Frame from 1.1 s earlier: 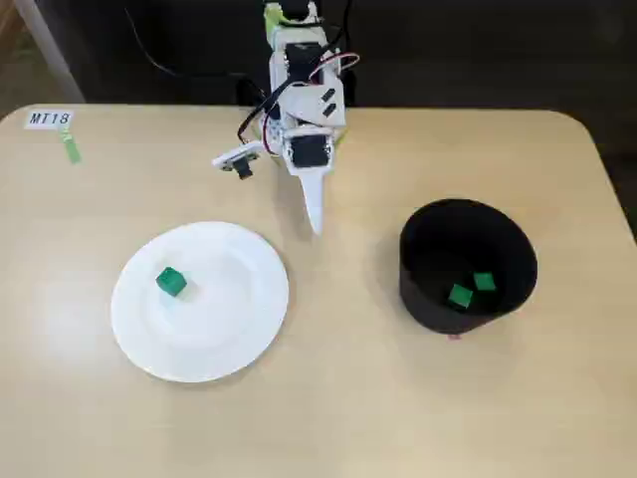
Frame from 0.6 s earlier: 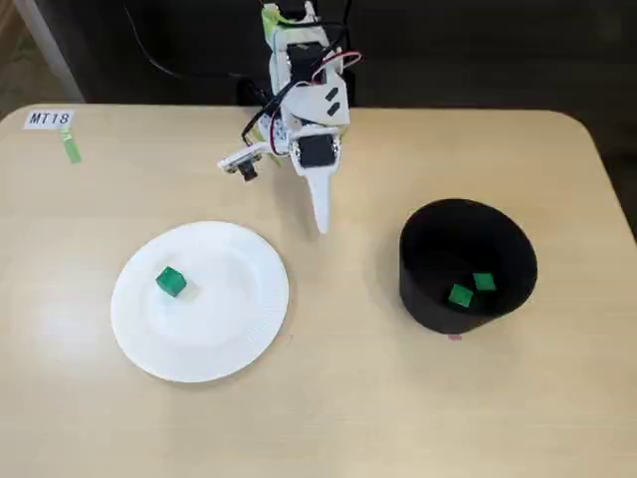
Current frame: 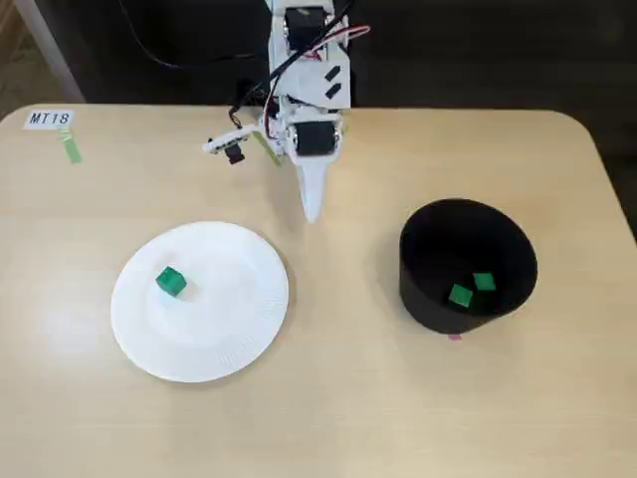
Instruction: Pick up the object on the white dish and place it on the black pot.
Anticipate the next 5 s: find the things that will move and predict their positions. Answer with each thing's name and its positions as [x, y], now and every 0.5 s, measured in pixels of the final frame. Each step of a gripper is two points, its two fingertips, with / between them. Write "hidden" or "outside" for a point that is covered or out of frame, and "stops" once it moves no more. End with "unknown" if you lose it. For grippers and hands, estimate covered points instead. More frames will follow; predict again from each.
green cube: [171, 281] [171, 281] [171, 281] [171, 281] [171, 281] [174, 278] [171, 270] [187, 249] [379, 207] [476, 227] [477, 258]
gripper: [312, 219]/[312, 219] [239, 228]/[239, 228] [190, 222]/[189, 222] [164, 247]/[163, 247] [174, 253]/[154, 277] [189, 259]/[168, 288] [183, 270]/[174, 280] [162, 249]/[152, 259] [385, 212]/[392, 215] [493, 223]/[508, 226] [473, 258]/[487, 264]

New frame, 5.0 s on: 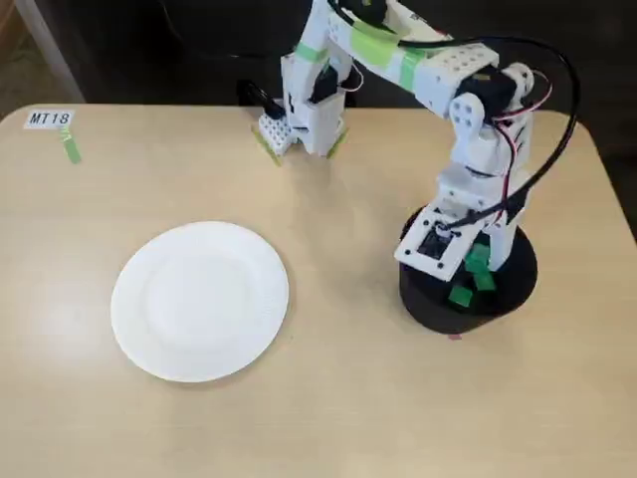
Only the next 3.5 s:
green cube: [477, 258] [467, 264] hidden [456, 260] stops
gripper: [473, 258]/[487, 264] [459, 259]/[476, 267] [466, 248]/[478, 253] [346, 200]/[346, 200] [293, 187]/[293, 187] [295, 216]/[295, 216] [296, 226]/[296, 226] [299, 228]/[299, 228]

